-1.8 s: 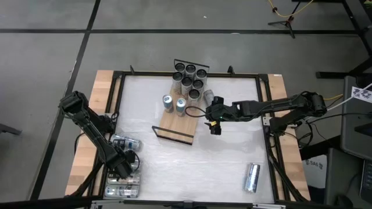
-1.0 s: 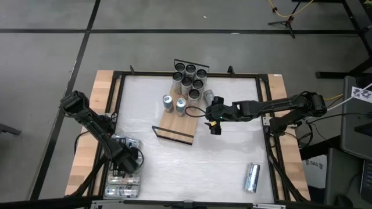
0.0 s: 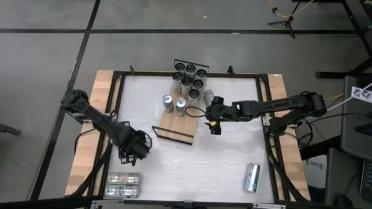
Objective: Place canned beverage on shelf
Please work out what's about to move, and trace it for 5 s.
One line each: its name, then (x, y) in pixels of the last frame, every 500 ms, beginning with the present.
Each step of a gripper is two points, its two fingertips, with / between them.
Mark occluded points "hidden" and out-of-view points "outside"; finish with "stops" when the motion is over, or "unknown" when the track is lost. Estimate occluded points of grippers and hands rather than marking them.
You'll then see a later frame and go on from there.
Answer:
silver can with black lid: (133, 150) (137, 142) (135, 136) (135, 131) (134, 127) (132, 130) (128, 137) (129, 138) (130, 138) (132, 138) (134, 136)
robot's left gripper: (126, 139)/(127, 148) (130, 134)/(131, 143) (122, 137)/(125, 145) (123, 129)/(129, 135) (127, 126)/(134, 129) (121, 141)/(131, 139) (121, 145)/(130, 141) (124, 141)/(133, 137) (124, 141)/(133, 136) (127, 140)/(136, 136) (130, 138)/(139, 133)

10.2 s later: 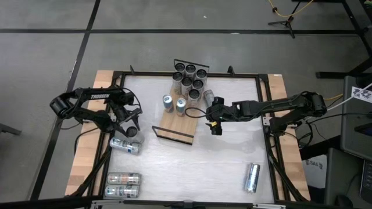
robot's left gripper: (129, 138)/(139, 131) (129, 138)/(141, 128) (126, 135)/(138, 126) (123, 119)/(136, 114) (132, 105)/(143, 108) (142, 101)/(150, 108) (145, 114)/(151, 122) (150, 124)/(154, 133) (147, 124)/(153, 135) (132, 124)/(141, 135) (130, 126)/(137, 139)

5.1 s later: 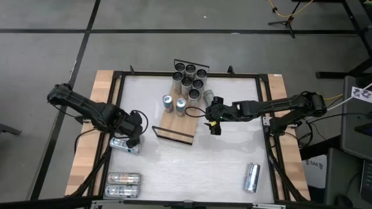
silver can with black lid: (135, 135) (135, 135) (135, 135) (135, 135) (135, 135) (135, 134) (133, 127) (133, 123) stops
robot's left gripper: (130, 126)/(137, 139) (134, 123)/(136, 139) (134, 123)/(135, 139) (134, 123)/(135, 139) (135, 125)/(137, 141) (134, 127)/(138, 137) (132, 124)/(140, 127) (126, 118)/(136, 118) (127, 119)/(136, 118) (125, 118)/(137, 119) (126, 115)/(137, 122)

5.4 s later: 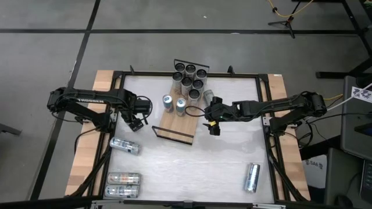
robot's left gripper: (128, 113)/(135, 124) (128, 113)/(135, 124) (129, 116)/(133, 124) (127, 119)/(137, 121) (129, 120)/(139, 120) (129, 120)/(140, 120) (128, 116)/(140, 122) (132, 113)/(137, 125) (132, 113)/(137, 125) (131, 114)/(137, 125) (127, 121)/(133, 131)

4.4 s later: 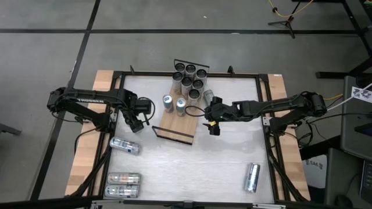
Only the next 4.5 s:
robot's left gripper: (132, 114)/(137, 125) (127, 121)/(133, 132) (128, 120)/(133, 131) (128, 120)/(134, 129) (131, 120)/(139, 122) (132, 120)/(143, 118) (132, 119)/(142, 118) (133, 119)/(144, 118) (133, 118)/(144, 119) (131, 118)/(142, 120)

